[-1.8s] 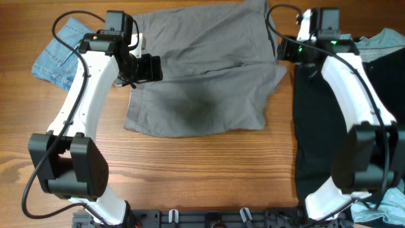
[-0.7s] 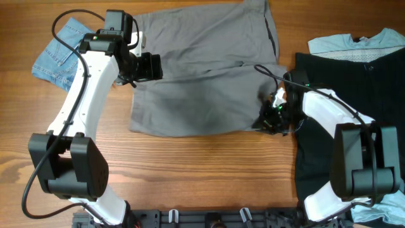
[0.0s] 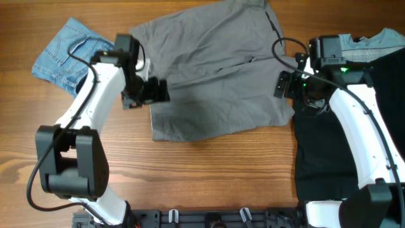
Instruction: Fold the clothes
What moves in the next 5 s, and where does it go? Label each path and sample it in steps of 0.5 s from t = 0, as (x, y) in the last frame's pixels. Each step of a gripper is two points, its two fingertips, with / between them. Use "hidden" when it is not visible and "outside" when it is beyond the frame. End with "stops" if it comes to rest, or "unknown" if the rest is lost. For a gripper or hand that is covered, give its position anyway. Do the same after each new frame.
gray shorts: (213, 72) (213, 72) (200, 82) (200, 82) (200, 82) (200, 81) (199, 77) (199, 80) (200, 82) (200, 82) (199, 78)
robot's left gripper: (143, 104)/(169, 99) (156, 128)/(167, 126) (129, 138)/(129, 138) (128, 138)/(128, 138) (128, 138)/(128, 138) (128, 138)/(128, 138) (126, 135)/(126, 135) stops
robot's right gripper: (276, 91)/(307, 101) (271, 101)/(299, 113) (268, 128)/(286, 138) (273, 136)/(274, 137) (278, 118)/(306, 131) (272, 141)/(272, 141) (273, 117)/(302, 129) (267, 152)/(274, 156) (273, 95)/(284, 98) (264, 141)/(279, 149) (269, 109)/(269, 109)

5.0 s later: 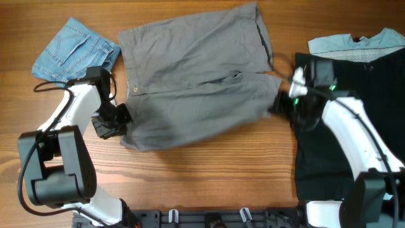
gray shorts: (199, 78) (200, 84) (200, 84) (201, 83) (202, 82) (202, 77) (202, 76) (224, 89) (228, 94) (232, 94) (216, 90)
robot's left gripper: (125, 134)/(125, 134) (125, 134)/(125, 134) (122, 144)/(134, 137) (126, 131)/(126, 131) (131, 112)/(131, 112) (125, 125)/(125, 125) (109, 118)/(109, 118) (101, 123)/(101, 123) (139, 109)/(143, 108) (170, 106)/(170, 106) (138, 70)/(138, 70)
robot's right gripper: (269, 109)/(269, 109) (271, 133)/(298, 146) (261, 140)/(285, 153) (260, 140)/(283, 152) (259, 154)/(273, 164) (277, 142)/(278, 142) (299, 102)/(300, 102) (313, 83)/(314, 83) (323, 85)/(323, 85) (310, 89)/(311, 89) (292, 103)/(292, 103)

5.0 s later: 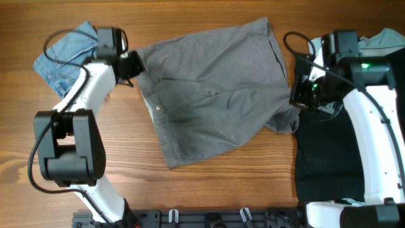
gray shorts: (216, 90) (213, 90) (211, 90) (211, 90) (206, 97) (206, 99) (205, 101) (204, 100) (203, 99) (202, 92) (201, 88)
robot's left gripper: (138, 70)/(138, 70) (152, 121)/(162, 117) (155, 156)/(168, 151) (167, 163)/(176, 157) (151, 167)/(151, 167) (131, 154)/(131, 154) (128, 150)/(128, 150) (126, 146)/(126, 146) (126, 145)/(126, 145) stops
robot's right gripper: (292, 103)/(292, 103) (286, 108)/(287, 109) (286, 108)/(287, 108) (286, 107)/(287, 107) (288, 111)/(290, 112) (277, 122)/(304, 132) (275, 126)/(275, 126) (270, 90)/(271, 90) (273, 119)/(286, 126) (273, 71)/(277, 72) (270, 114)/(293, 123)

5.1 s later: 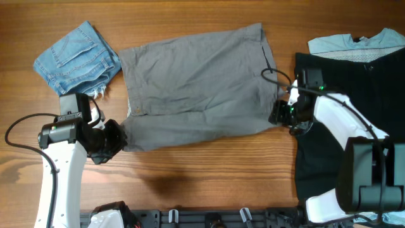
robot's left gripper: (125, 143)/(125, 143) (124, 141)/(124, 141) (120, 125)/(120, 125) (125, 117)/(126, 116) (114, 124)/(130, 114) (132, 131)/(138, 128) (136, 129)/(136, 129) (129, 138)/(144, 131) (131, 144)/(146, 136) (143, 144)/(143, 144) (139, 122)/(142, 119)
robot's right gripper: (270, 119)/(286, 124) (265, 126)/(265, 126) (264, 81)/(266, 82) (266, 104)/(279, 107) (274, 91)/(274, 91) (270, 98)/(285, 104) (271, 120)/(283, 124) (272, 121)/(273, 121) (303, 117)/(303, 118) (303, 115)/(304, 115) (299, 101)/(299, 101)

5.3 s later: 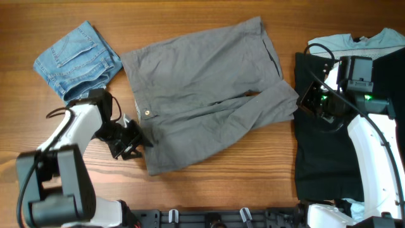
gray shorts: (204, 95) (204, 95) (204, 95) (207, 92) (211, 88) (213, 84) (209, 77) (205, 78) (206, 78) (212, 77) (218, 76)
robot's left gripper: (144, 154)/(152, 146) (142, 174)/(154, 161) (156, 170)/(156, 170) (126, 154)/(126, 154) (113, 151)/(113, 151) (115, 112)/(115, 112) (110, 89)/(110, 89) (114, 77)/(114, 76) stops
robot's right gripper: (298, 101)/(298, 101) (298, 101)/(298, 101) (298, 101)/(298, 101) (305, 124)/(306, 124) (317, 97)/(318, 97) (290, 29)/(290, 29) (273, 22)/(275, 22) (264, 35)/(276, 41) (245, 29)/(262, 31) (245, 43)/(246, 43) (267, 32)/(268, 32)

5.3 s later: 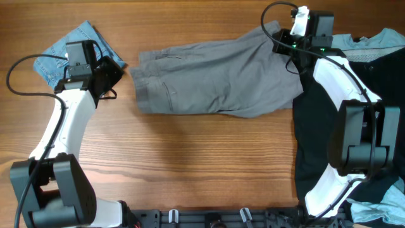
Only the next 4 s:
gray shorts: (221, 75) (225, 72) (228, 79) (228, 79) (228, 79) (227, 78) (227, 78) (231, 75) (232, 75)
robot's left gripper: (113, 74)/(118, 69) (118, 89)/(128, 80) (122, 90)/(141, 79) (134, 77)/(149, 66) (142, 64)/(146, 61) (144, 44)/(144, 44) (151, 46)/(151, 46) (150, 49)/(150, 49) (144, 75)/(158, 59)
robot's right gripper: (275, 36)/(276, 37) (281, 33)/(282, 33) (280, 55)/(294, 61) (286, 48)/(307, 53) (286, 49)/(306, 53) (288, 48)/(308, 54) (288, 50)/(305, 54) (303, 43)/(304, 43) (299, 52)/(320, 60)

